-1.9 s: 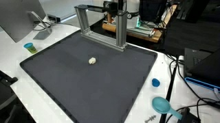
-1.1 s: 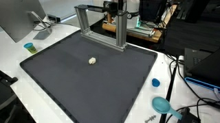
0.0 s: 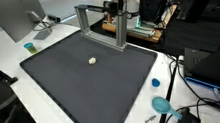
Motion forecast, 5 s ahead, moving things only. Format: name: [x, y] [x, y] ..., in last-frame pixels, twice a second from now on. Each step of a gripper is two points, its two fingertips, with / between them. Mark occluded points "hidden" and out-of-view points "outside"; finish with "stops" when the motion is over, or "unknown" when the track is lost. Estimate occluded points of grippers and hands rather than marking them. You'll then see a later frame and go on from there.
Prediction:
gripper: outside outside/[115, 1] outside/[115, 0] outside/[115, 0] [102, 1]/[113, 3] [104, 4]/[112, 6] [104, 5]/[112, 7] [104, 4]/[113, 6] [104, 4]/[113, 6] [105, 4]/[113, 6] [104, 3]/[114, 5]

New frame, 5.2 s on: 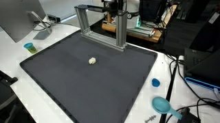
wooden roller with black grip block: [110, 18] [110, 18] [110, 18] [110, 18] [110, 18] [110, 18] [110, 17] [109, 17] [103, 15] [97, 15] [97, 16]
gripper: [103, 2]/[114, 4] [102, 2]/[114, 5] [104, 3]/[112, 5] [104, 4]/[111, 5] [105, 4]/[111, 5] [105, 4]/[112, 5] [106, 4]/[112, 5] [105, 4]/[111, 5] outside outside outside

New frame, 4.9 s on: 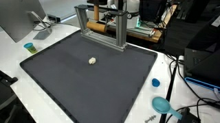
wooden roller with black grip block: [97, 15] [99, 20] [94, 35] [92, 40] [90, 42] [89, 44] [88, 46] [88, 46] [90, 44] [89, 47] [88, 49]
gripper: outside [94, 3]/[102, 5] [87, 22]/[95, 24] [85, 25]/[93, 27] [83, 29]/[89, 31] [83, 34]/[89, 36] [82, 35]/[88, 37] [83, 33]/[90, 35] [85, 33]/[91, 36] [83, 38]/[89, 40] [82, 40]/[87, 43]

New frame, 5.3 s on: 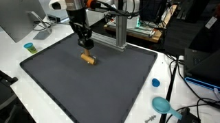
wooden roller with black grip block: [87, 51] [86, 53] [83, 53] [84, 44] [89, 43] [90, 46] [90, 48] [89, 49] [89, 50] [90, 50] [94, 48]
gripper: [82, 40]/[87, 43] [80, 42]/[86, 45] [77, 41]/[83, 44] [79, 30]/[85, 32] [83, 31]/[89, 34] [85, 35]/[90, 38] [83, 38]/[89, 41] [83, 39]/[88, 42] [82, 40]/[88, 43] [82, 40]/[87, 43] [86, 41]/[91, 44]

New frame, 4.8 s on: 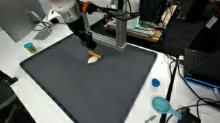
wooden roller with black grip block: [92, 49] [93, 47] [91, 46] [89, 49] [90, 51] [92, 49] [94, 47] [91, 45] [91, 48] [90, 51] [88, 51]
gripper: [84, 41]/[89, 44] [86, 40]/[92, 42] [83, 34]/[89, 36] [81, 40]/[87, 43] [82, 42]/[88, 45] [84, 42]/[90, 45] [87, 40]/[92, 42] [83, 35]/[89, 38] [83, 41]/[89, 44] [82, 42]/[87, 45] [80, 43]/[86, 46]

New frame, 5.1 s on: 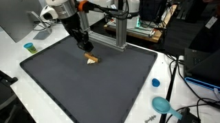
wooden roller with black grip block: [88, 52] [87, 52] [85, 55] [80, 60] [83, 56] [87, 52] [90, 49] [93, 43] [95, 26] [100, 26] [96, 30]
gripper: [80, 43]/[86, 46] [79, 43]/[85, 46] [77, 46]/[82, 48] [72, 49]/[77, 51] [73, 39]/[79, 42] [80, 42]/[85, 45] [84, 42]/[89, 44] [84, 38]/[90, 40] [87, 13]/[96, 13] [94, 14]/[103, 12] [90, 19]/[99, 17]

